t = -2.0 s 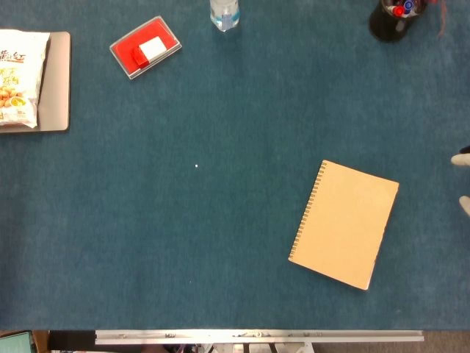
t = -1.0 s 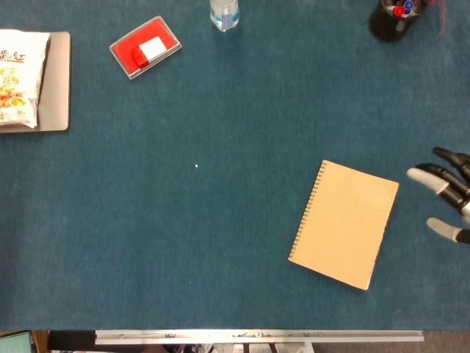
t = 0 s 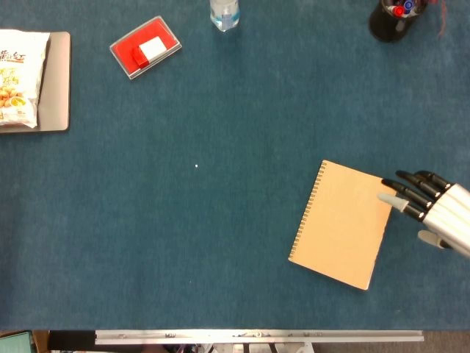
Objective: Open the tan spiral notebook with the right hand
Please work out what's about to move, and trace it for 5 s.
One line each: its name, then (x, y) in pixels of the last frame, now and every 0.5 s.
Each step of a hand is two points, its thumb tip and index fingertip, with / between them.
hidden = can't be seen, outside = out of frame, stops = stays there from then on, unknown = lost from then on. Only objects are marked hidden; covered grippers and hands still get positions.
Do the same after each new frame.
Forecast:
tan spiral notebook: (344, 223) (344, 223) (344, 223) (344, 223) (344, 223) (344, 223) (338, 221) (332, 219) (327, 216) (325, 213) (322, 211)
five-fingered robot hand: (419, 233)/(379, 196) (405, 240)/(364, 204) (390, 243)/(349, 207) (386, 243)/(344, 207) (383, 242)/(342, 205) (380, 240)/(340, 202) (373, 239)/(336, 199) (367, 236)/(333, 196) (363, 230)/(334, 191) (361, 229)/(331, 191) (359, 224)/(331, 193)

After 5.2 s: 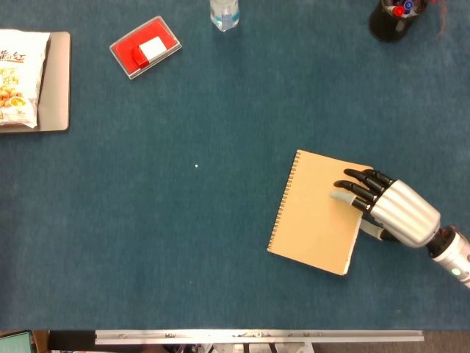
tan spiral notebook: (321, 210) (321, 210) (321, 210) (322, 210) (326, 211) (336, 214) (363, 219) (392, 229) (404, 235) stops
five-fingered robot hand: (358, 222)/(330, 193) (358, 222)/(330, 193) (358, 221)/(333, 197) (356, 217)/(344, 208) (357, 215)/(347, 209) (365, 213)/(357, 209) (389, 214)/(382, 211) (410, 219)/(404, 216) (411, 217)/(405, 214) (399, 209)/(392, 204) (380, 200)/(373, 194)

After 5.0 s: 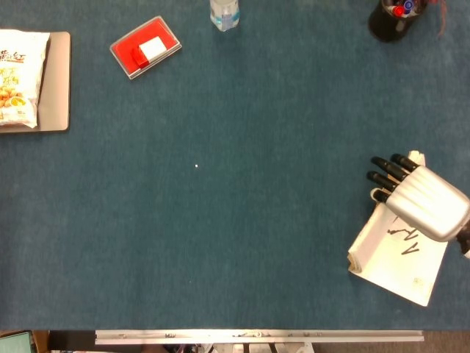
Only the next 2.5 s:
tan spiral notebook: (402, 233) (391, 227) (368, 221) stops
five-fingered robot hand: (380, 200)/(373, 194) (363, 201)/(331, 174) (361, 199)/(322, 165) (384, 196)/(353, 156) (416, 193)/(392, 146) outside

